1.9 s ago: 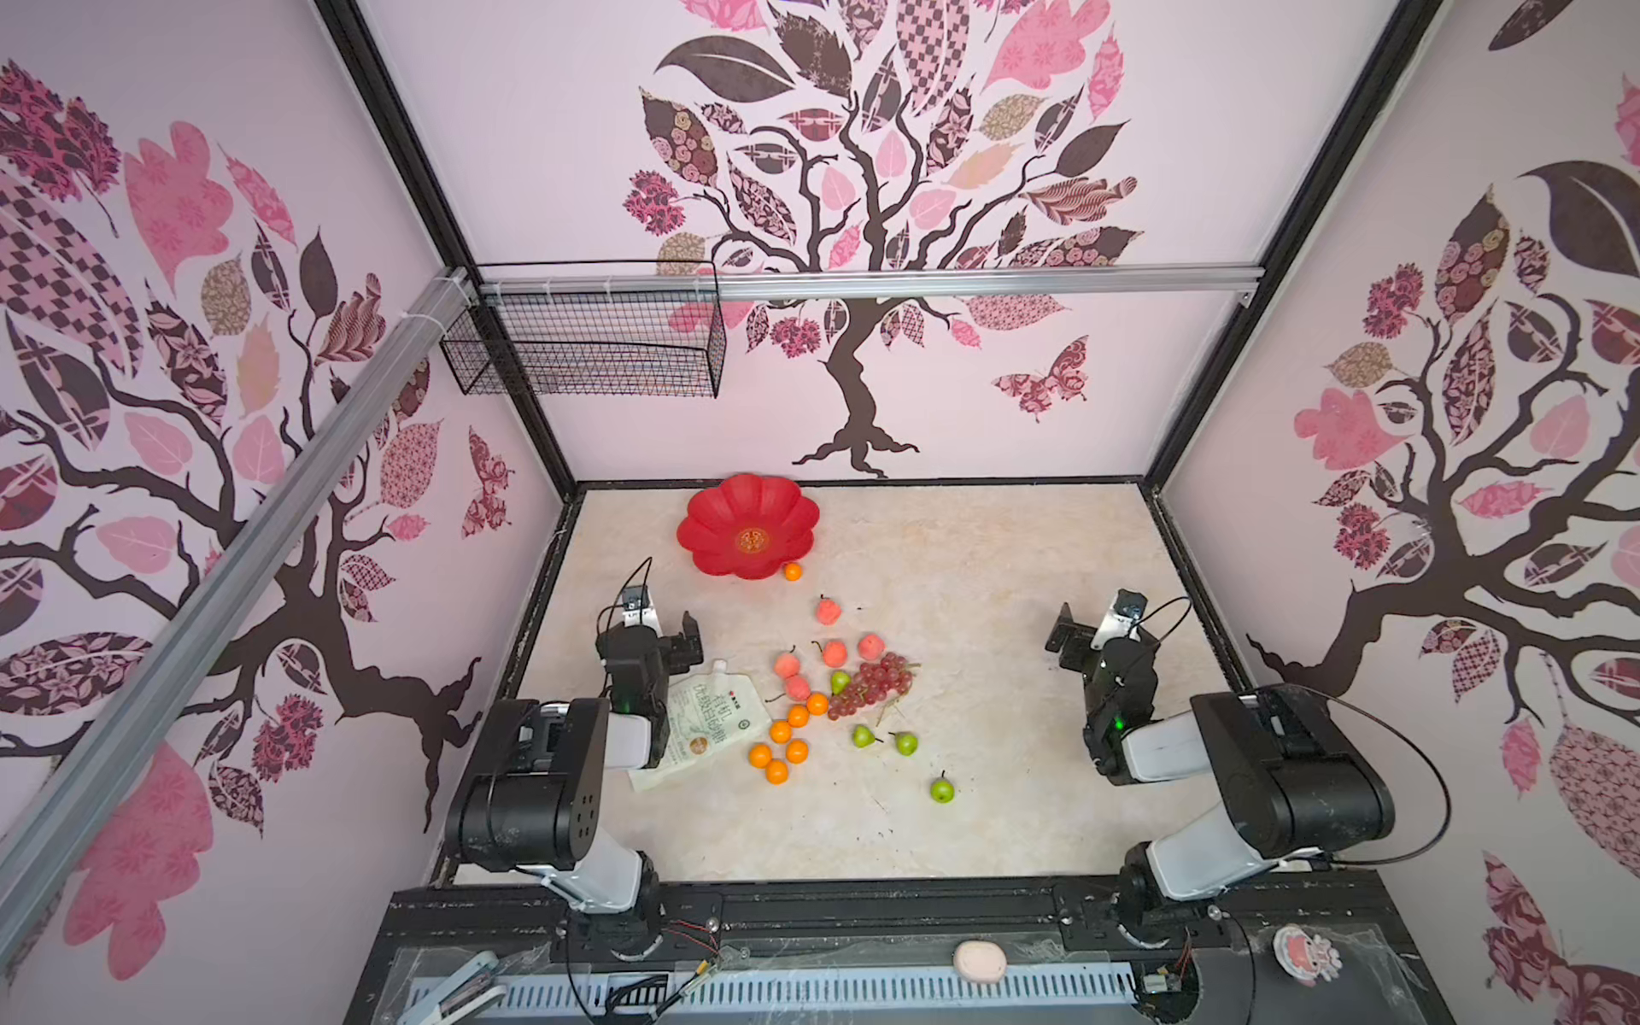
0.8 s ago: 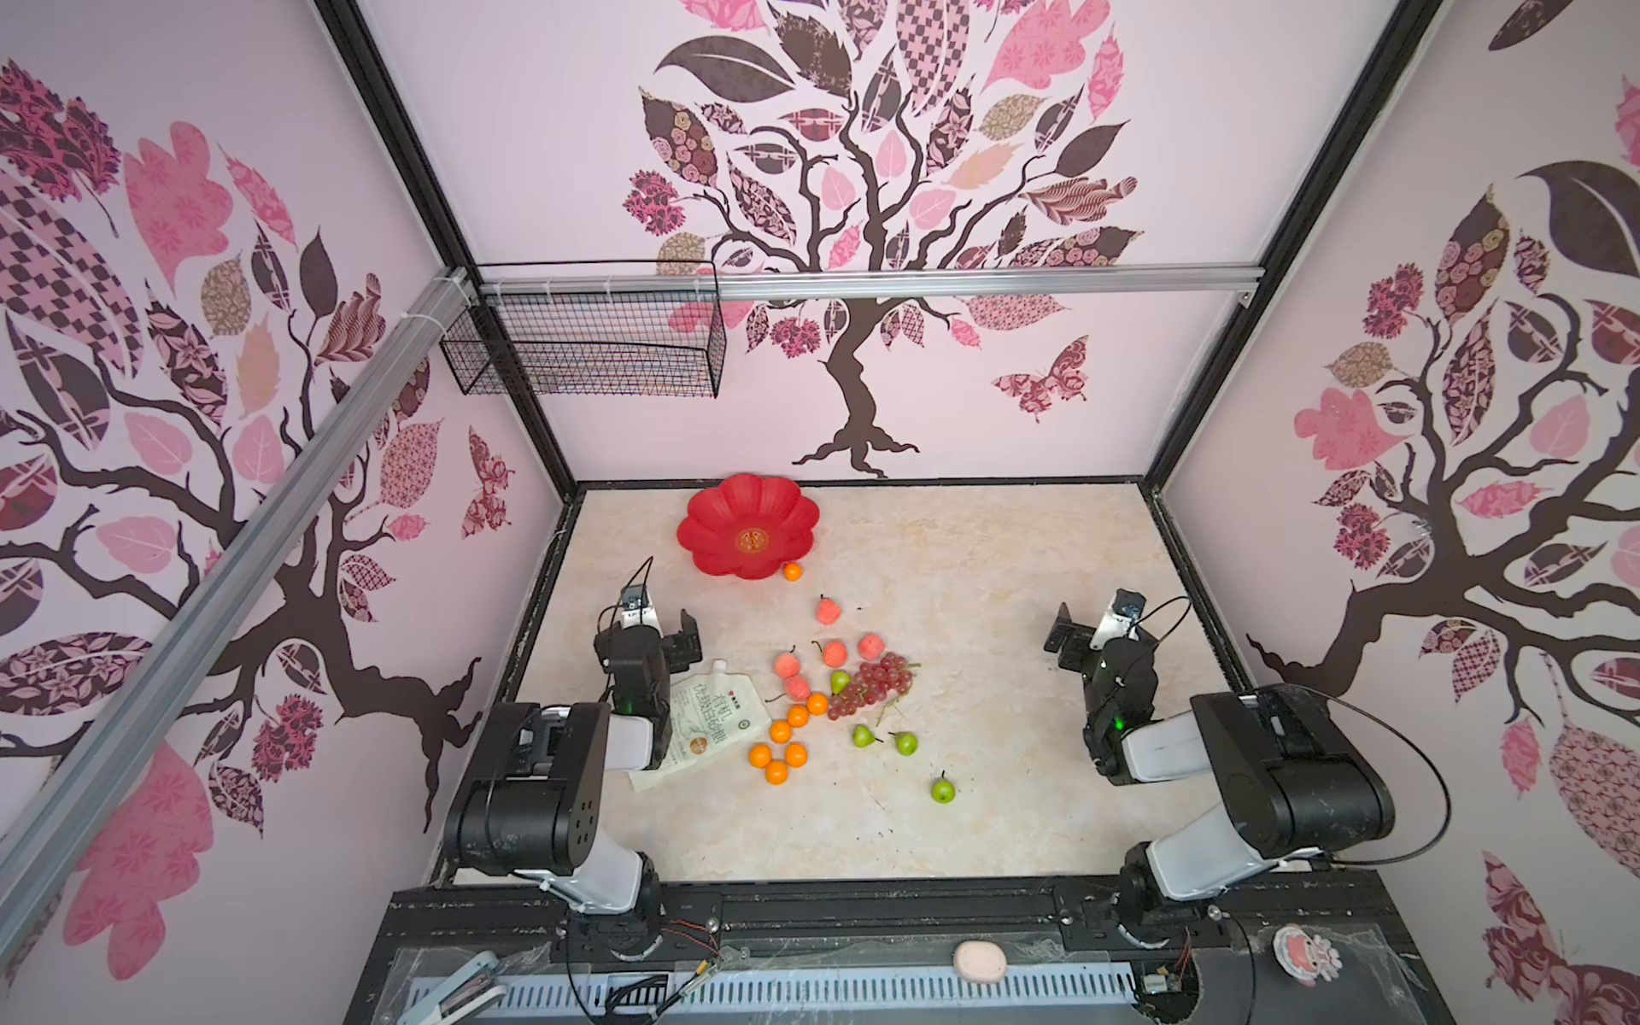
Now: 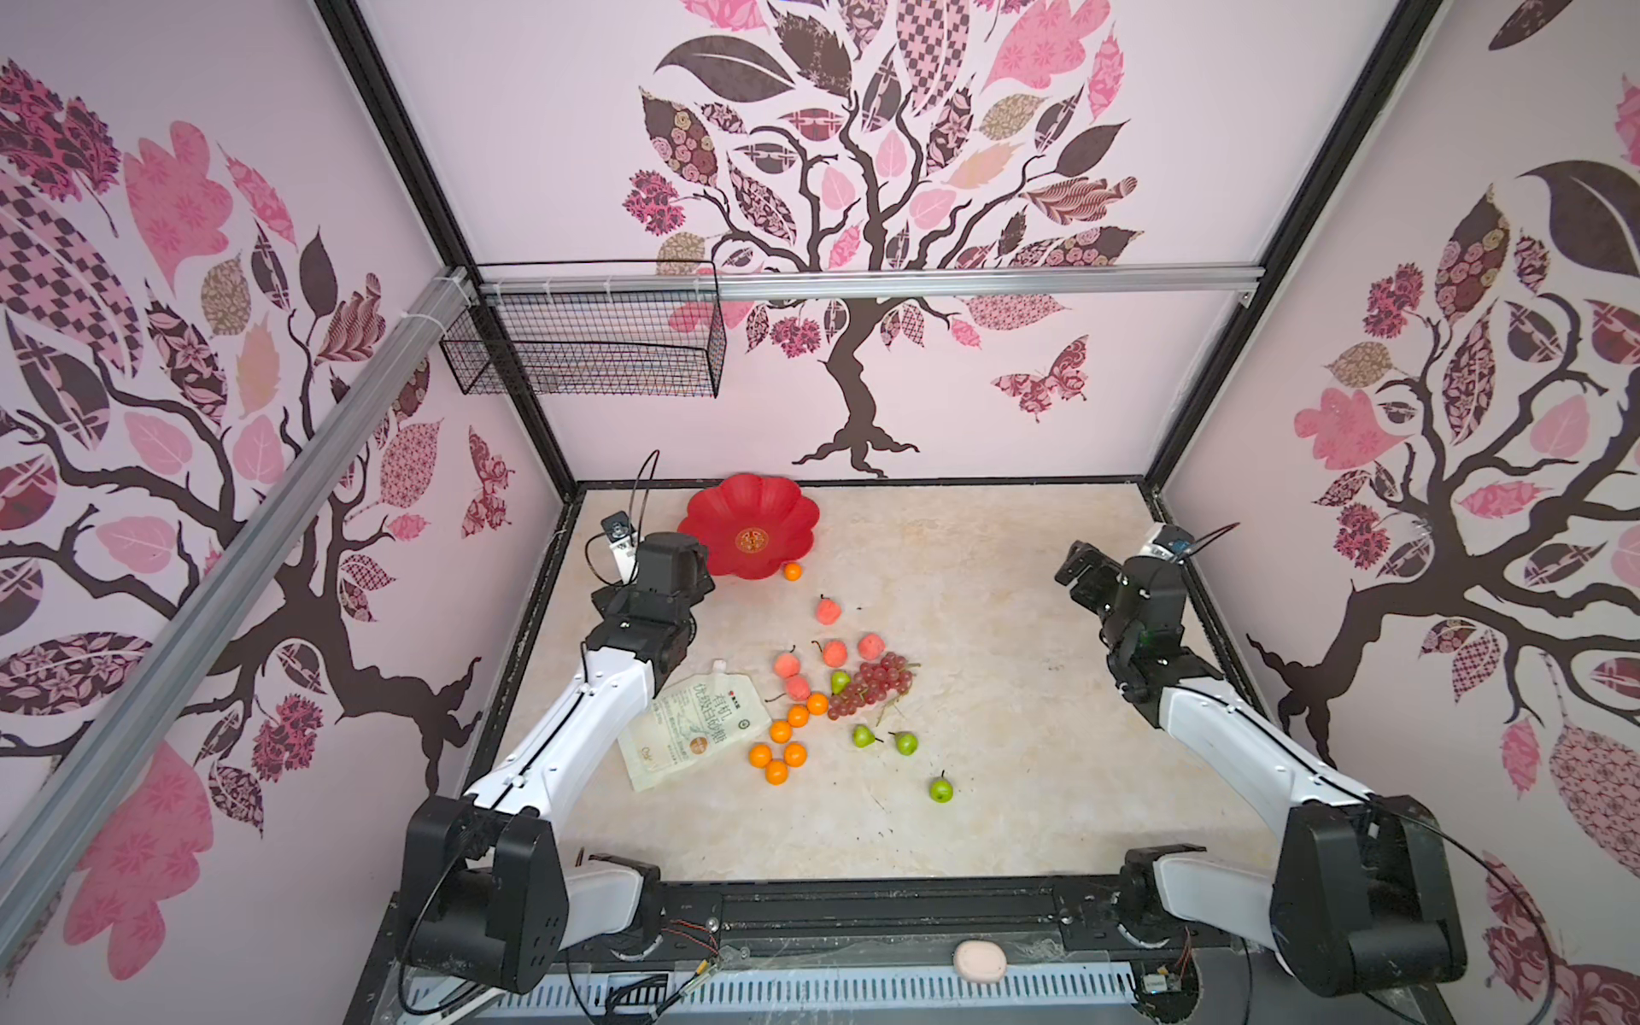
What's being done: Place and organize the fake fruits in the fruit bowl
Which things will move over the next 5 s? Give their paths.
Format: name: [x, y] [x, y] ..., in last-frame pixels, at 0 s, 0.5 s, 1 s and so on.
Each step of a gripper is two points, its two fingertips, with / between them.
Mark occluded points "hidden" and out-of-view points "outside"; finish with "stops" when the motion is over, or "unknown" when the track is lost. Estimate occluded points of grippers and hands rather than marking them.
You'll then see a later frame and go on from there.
red flower-shaped bowl: [748, 525] [748, 525] [748, 525] [748, 525] [750, 525] [753, 523] [753, 502] [764, 495] [873, 484] [925, 551] [935, 579]
robot's left gripper: [617, 589]/[679, 557] [677, 597]/[732, 571] [693, 567]/[747, 545] [701, 570]/[754, 550] [705, 570]/[757, 550] [706, 571]/[757, 551] [706, 571]/[756, 551] [691, 550]/[745, 533] [752, 560]/[805, 556] [822, 605]/[877, 622] [825, 616]/[879, 633]
robot's right gripper: [1073, 546]/[1125, 577] [937, 557]/[985, 579] [833, 542]/[870, 561] [804, 523]/[830, 542] [796, 528]/[815, 547] [797, 534]/[806, 544] [799, 536]/[801, 538] [813, 528]/[814, 529] [926, 509]/[927, 511] [984, 589]/[986, 590] [994, 608]/[996, 609]

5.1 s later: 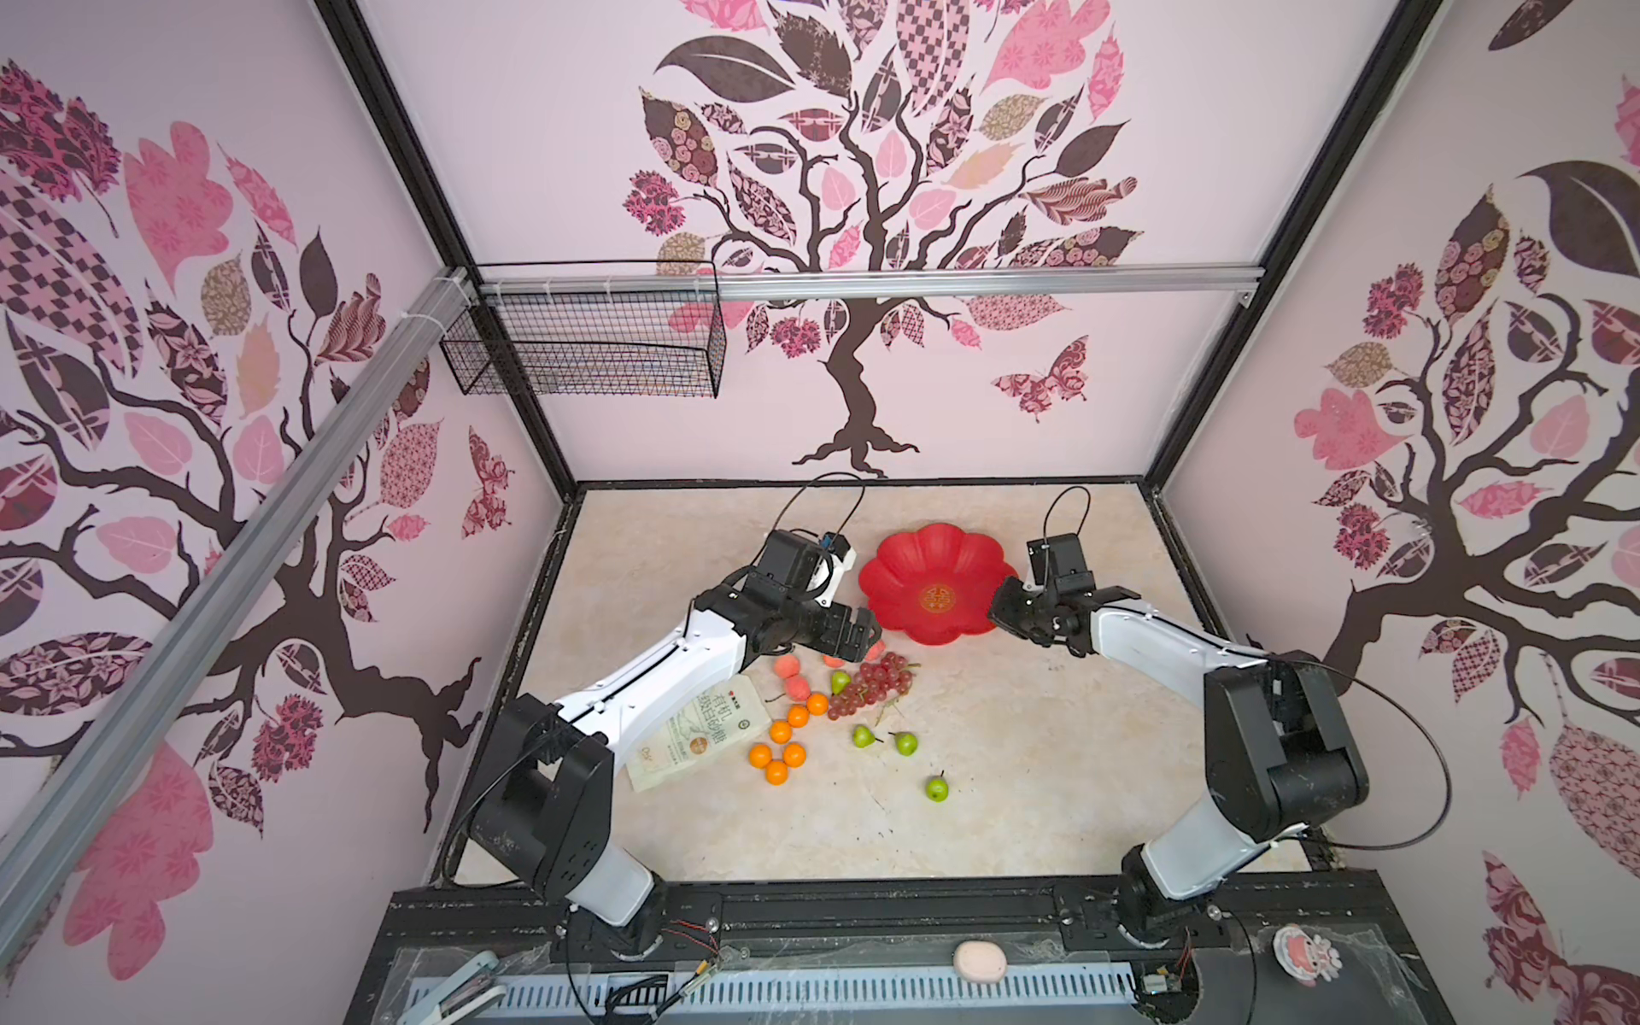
robot's left gripper: [824, 617]/[878, 634] [824, 622]/[878, 640] [826, 625]/[880, 643] [883, 666]/[934, 705] [833, 665]/[890, 691] stops
robot's right gripper: [993, 611]/[995, 612] [981, 603]/[989, 608] [975, 588]/[1007, 605] [993, 646]/[1014, 662] [946, 685]/[956, 695] [930, 684]/[935, 692] [921, 669]/[926, 677] [914, 659]/[919, 669] [907, 652]/[911, 660] [909, 658]/[911, 660] [917, 644]/[918, 645]

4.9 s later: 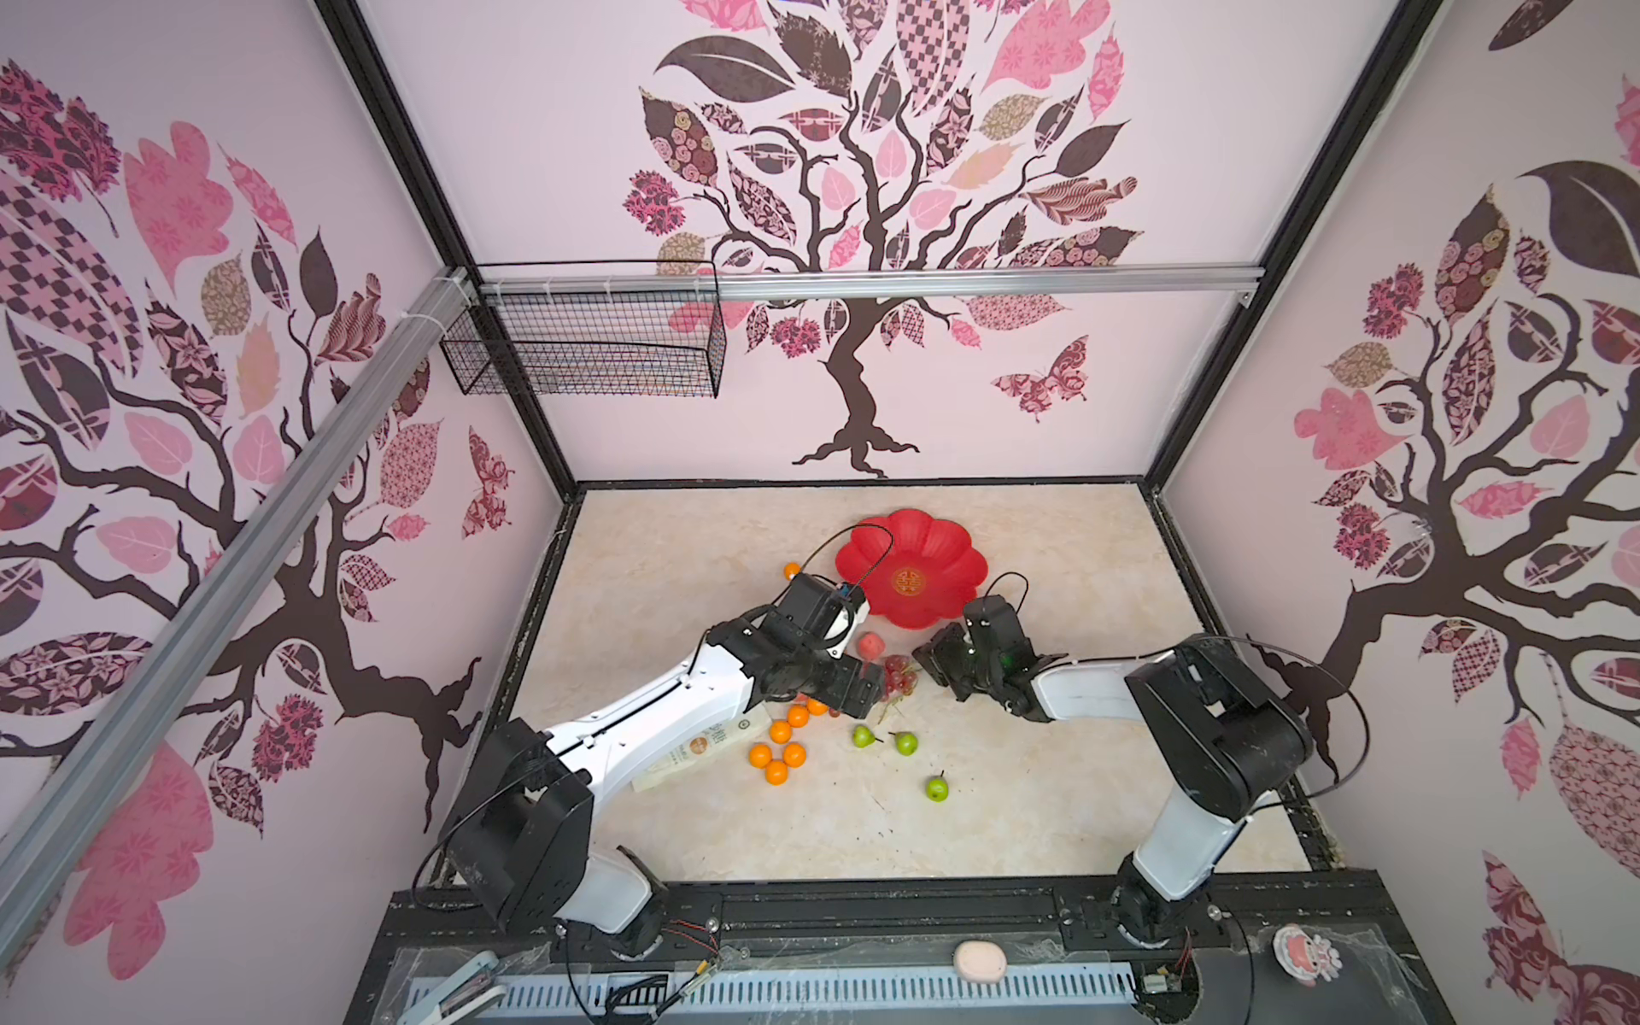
red grape bunch: [879, 682] [912, 663] [949, 634] [996, 586] [996, 561] [952, 560] stops
robot's left gripper: [824, 668]/[881, 693] [820, 660]/[877, 685] [801, 612]/[865, 630] [830, 556]/[894, 576] [873, 533]/[933, 553] [856, 527]/[915, 541] [858, 536]/[916, 549] [856, 535]/[915, 548] [856, 546]/[913, 558] [850, 566]/[906, 576] [852, 566]/[909, 574]
robot's right gripper: [915, 653]/[916, 654] [928, 632]/[929, 633] [953, 604]/[953, 605] [1015, 544]/[1016, 544] [989, 517]/[990, 517] [954, 508]/[955, 509] [933, 509]/[934, 510] [932, 510]/[932, 510] [946, 509]/[948, 509] [952, 515]/[953, 515] [952, 507]/[965, 512]

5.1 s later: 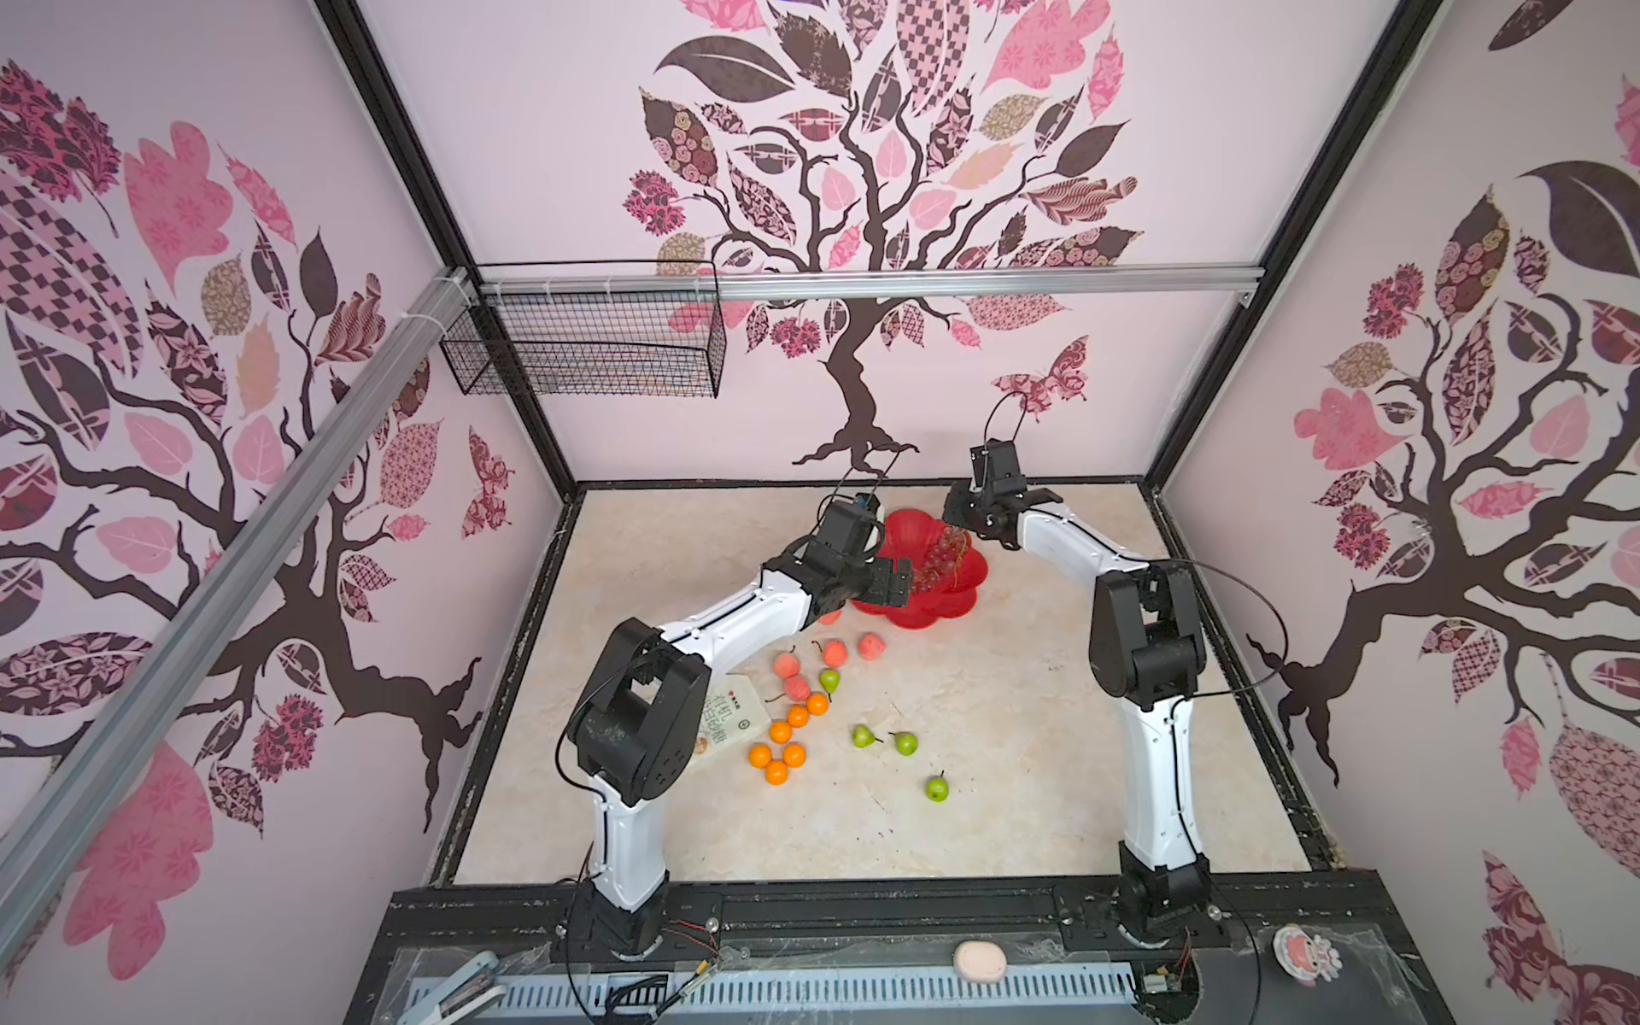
robot's left gripper: [853, 567]/[909, 576] [869, 557]/[924, 572] [824, 625]/[882, 629] [813, 701]/[870, 711] [805, 723]/[862, 726] [803, 727]/[861, 729] [803, 727]/[860, 729] [797, 721]/[855, 722] [796, 675]/[854, 675] [836, 614]/[893, 617] [840, 587]/[893, 586]
robot's right gripper: [950, 505]/[966, 510] [969, 521]/[989, 527] [916, 609]/[939, 609] [901, 694]/[923, 690] [893, 735]/[917, 729] [897, 746]/[921, 739] [897, 750]/[919, 743] [900, 741]/[920, 736] [922, 685]/[942, 684] [931, 599]/[950, 600] [939, 582]/[958, 584]

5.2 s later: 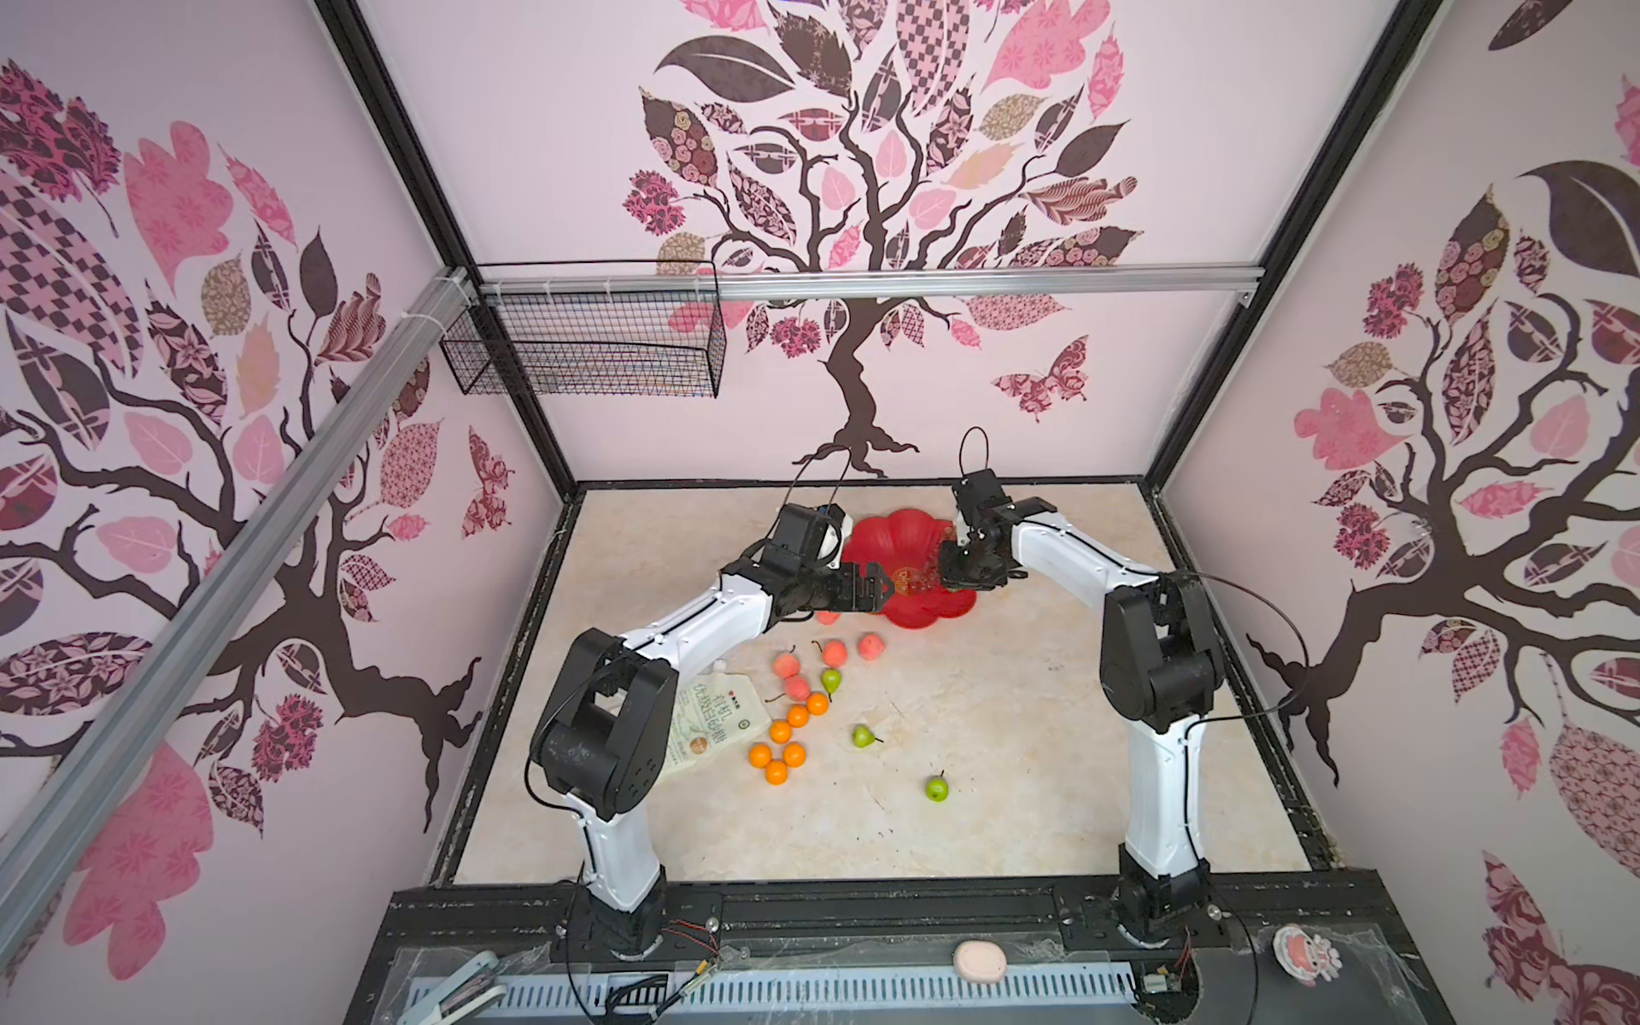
robot's left gripper: [840, 589]/[891, 588] [852, 599]/[900, 598] [851, 585]/[900, 583] [880, 570]/[918, 592] [922, 672]/[915, 742] [912, 717]/[891, 788] [905, 711]/[884, 782] [905, 711]/[884, 782] [904, 713]/[884, 785] [905, 705]/[889, 777] [912, 636]/[921, 708]
robot's right gripper: [942, 581]/[960, 582] [943, 576]/[963, 578] [944, 575]/[967, 577] [960, 593]/[986, 596] [931, 721]/[957, 721] [934, 766]/[962, 770] [922, 788]/[954, 791] [918, 789]/[945, 792] [923, 787]/[944, 789] [920, 770]/[940, 773] [950, 665]/[969, 670]

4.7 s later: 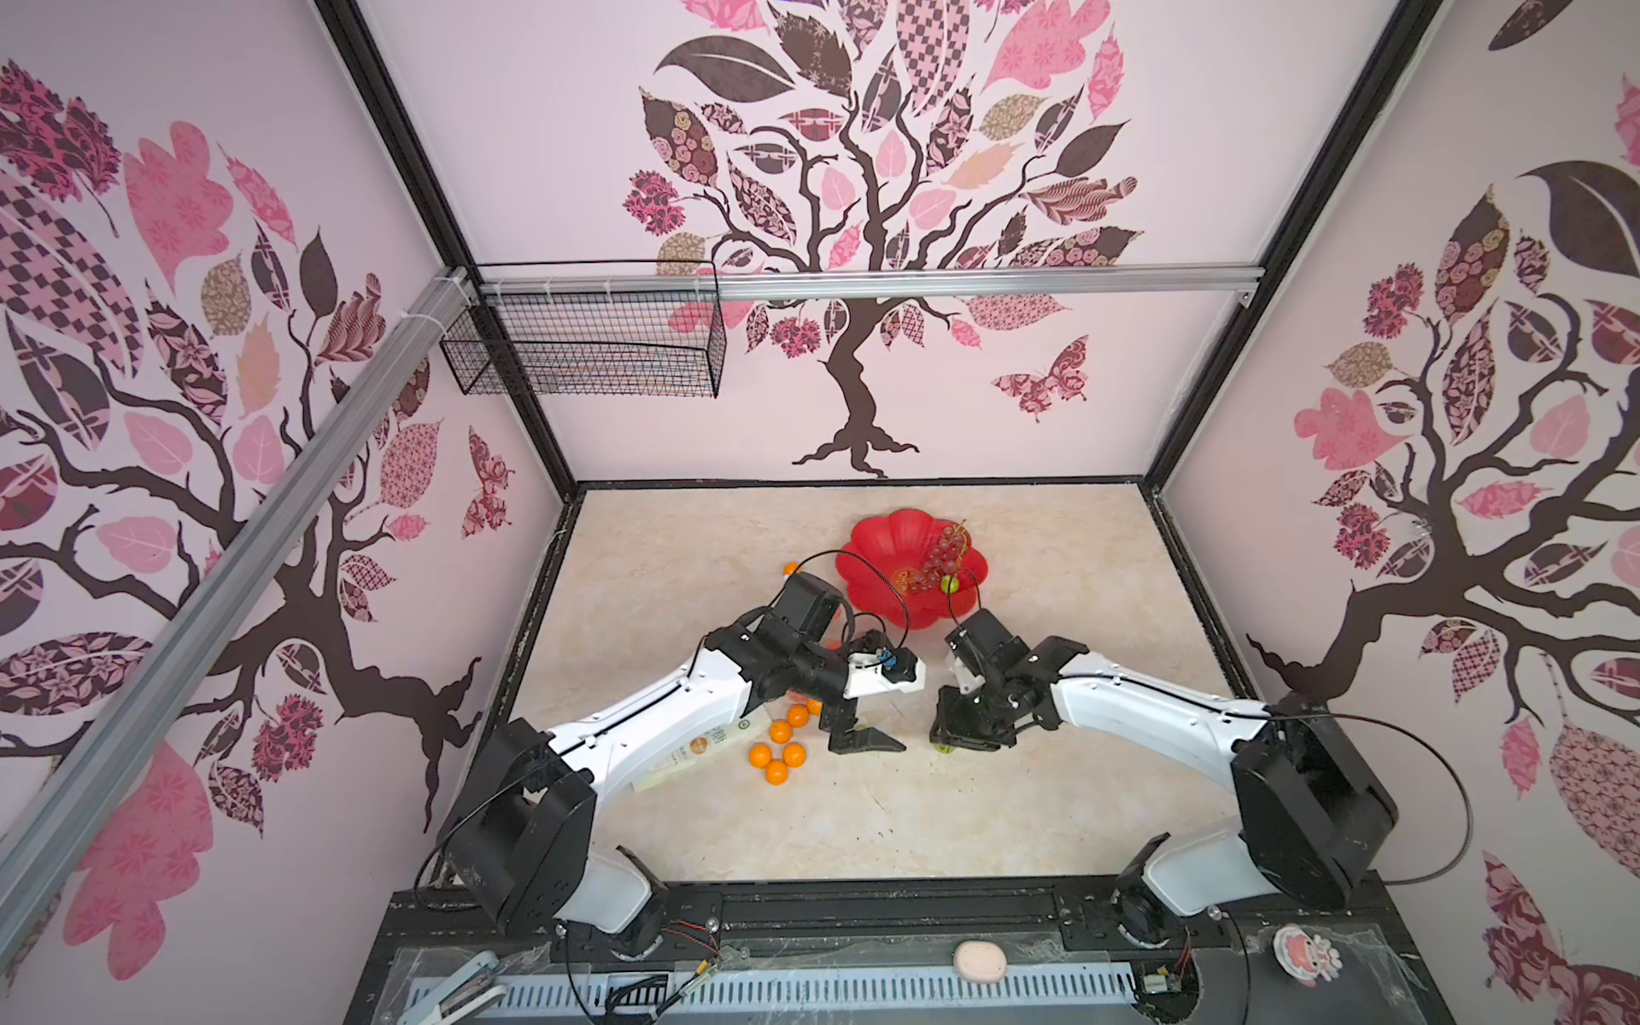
small green pear: [946, 741] hidden hidden hidden hidden [933, 597] hidden hidden [928, 600] stops
robot's left gripper: [909, 675]/[903, 747] [910, 610]/[931, 677] [881, 586]/[927, 625] [862, 571]/[917, 585] [866, 559]/[918, 565] [874, 559]/[924, 569] [912, 574]/[942, 617] [906, 625]/[907, 698] [861, 670]/[857, 740] [822, 666]/[822, 734] [813, 659]/[815, 726]
robot's right gripper: [932, 737]/[951, 740] [964, 620]/[982, 626] [957, 568]/[974, 572] [957, 554]/[974, 556] [959, 559]/[977, 561] [956, 560]/[979, 562] [958, 552]/[985, 554] [922, 611]/[948, 611] [890, 703]/[915, 703] [861, 732]/[886, 731] [847, 728]/[872, 724]

